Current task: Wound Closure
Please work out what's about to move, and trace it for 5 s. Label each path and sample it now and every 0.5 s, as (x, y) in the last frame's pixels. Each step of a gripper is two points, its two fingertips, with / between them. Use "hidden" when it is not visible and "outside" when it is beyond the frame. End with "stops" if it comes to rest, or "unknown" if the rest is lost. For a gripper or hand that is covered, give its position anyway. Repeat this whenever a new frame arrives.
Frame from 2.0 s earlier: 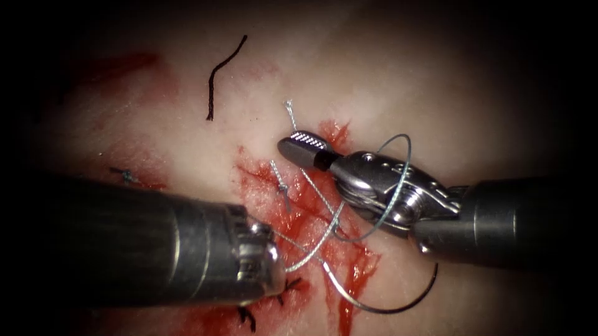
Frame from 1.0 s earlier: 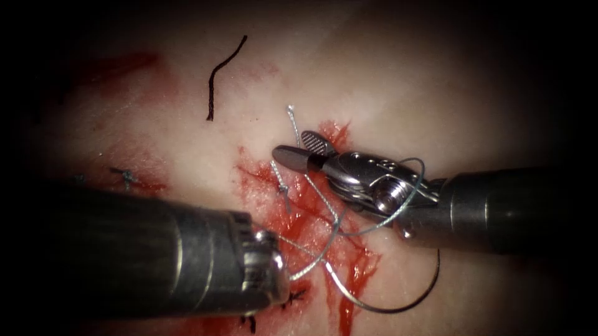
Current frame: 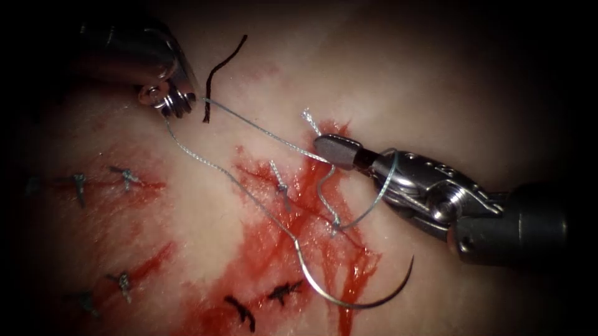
curved suture needle: (355, 287) (299, 233) (283, 188) (267, 144) (260, 113) (264, 104) (268, 94) (262, 117) (263, 135) (271, 146) (275, 151)
pale blue suture thread: (287, 174) (253, 143) (282, 145) (310, 148) (329, 150) (334, 153) (337, 154) (329, 163) (327, 156) (331, 156) (333, 157)
left gripper: (189, 99)/(192, 102) (153, 47)/(157, 49) outside outside outside outside outside outside outside outside outside
right gripper: (314, 143)/(317, 139) (349, 197)/(351, 191) (334, 239)/(336, 233) (318, 281)/(320, 275) (306, 308)/(308, 302) (302, 312)/(303, 306) (297, 315)/(299, 309) (325, 332)/(316, 304) (362, 273)/(361, 231) (334, 210)/(346, 183) (293, 192)/(309, 170)

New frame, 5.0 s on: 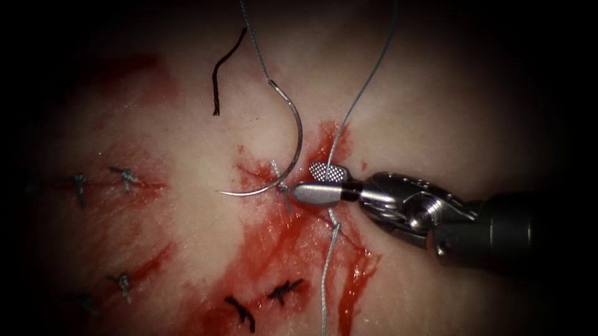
curved suture needle: (275, 151) (276, 155) (256, 147) (237, 138) (225, 135) (223, 141) stops
pale blue suture thread: (333, 157) (335, 157) (332, 195) (329, 234) (328, 257) (328, 257) (329, 257) (330, 258) (329, 257) stops
left gripper: outside outside outside outside outside outside (333, 241)/(333, 252) (319, 289)/(325, 307) (337, 305)/(340, 316) (336, 301)/(338, 309) (336, 297)/(335, 302)
right gripper: (293, 192)/(309, 170) (266, 192)/(284, 169) (300, 189)/(316, 164) (334, 186)/(348, 158) (359, 182)/(372, 154) (373, 178)/(385, 150) (382, 176)/(394, 148) (379, 181)/(390, 153) (378, 183)/(390, 154) stops

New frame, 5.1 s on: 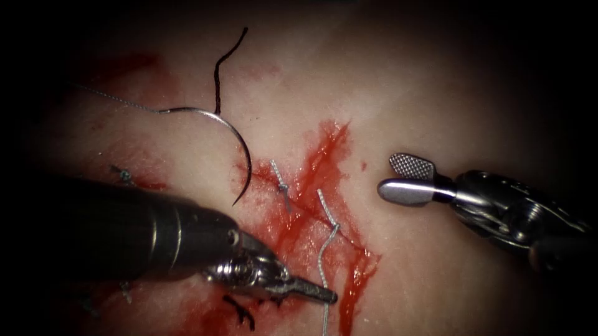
pale blue suture thread: (325, 257) (326, 248) (327, 239) (318, 254) (315, 260) (315, 260) (315, 260) (316, 260) (329, 231) (335, 201) (348, 191)
left gripper: (335, 296)/(335, 301) (337, 265)/(335, 269) (339, 234)/(336, 238) (330, 213)/(315, 224) (337, 170)/(298, 251) (309, 282)/(277, 320) (313, 308)/(286, 329) (298, 315)/(295, 320) (341, 233)/(340, 243) (355, 163)/(355, 172) (371, 147)/(371, 158)
right gripper: (377, 189)/(389, 160) (370, 201)/(381, 160) (363, 213)/(372, 160) (360, 223)/(368, 165) (359, 227)/(368, 170) (358, 231)/(367, 175) (356, 239)/(365, 180) (355, 241)/(365, 183) (353, 243)/(364, 186) (339, 241)/(352, 186) (315, 236)/(332, 185)

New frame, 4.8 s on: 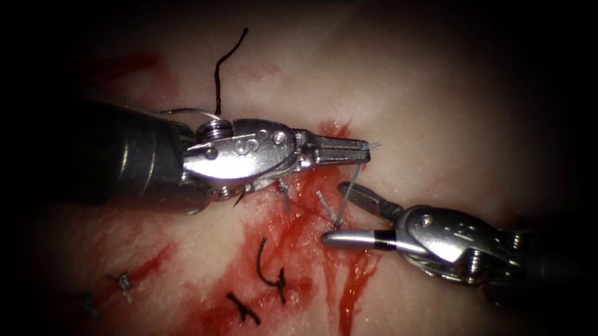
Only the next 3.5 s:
pale blue suture thread: (348, 190) (349, 191) (350, 191) (349, 185) (345, 155) (285, 164) (209, 192) (213, 194)
left gripper: (370, 147)/(370, 157) (371, 149)/(371, 159) (373, 151)/(373, 161) (371, 148)/(371, 159) (358, 128)/(358, 140) (299, 144)/(298, 155) (229, 178)/(227, 189) (233, 185)/(231, 196)
right gripper: (321, 238)/(338, 186) (304, 233)/(322, 184) (287, 229)/(306, 183) (276, 221)/(293, 183) (286, 203)/(293, 187) (322, 178)/(333, 155) (365, 155)/(385, 111) (362, 156)/(382, 112)

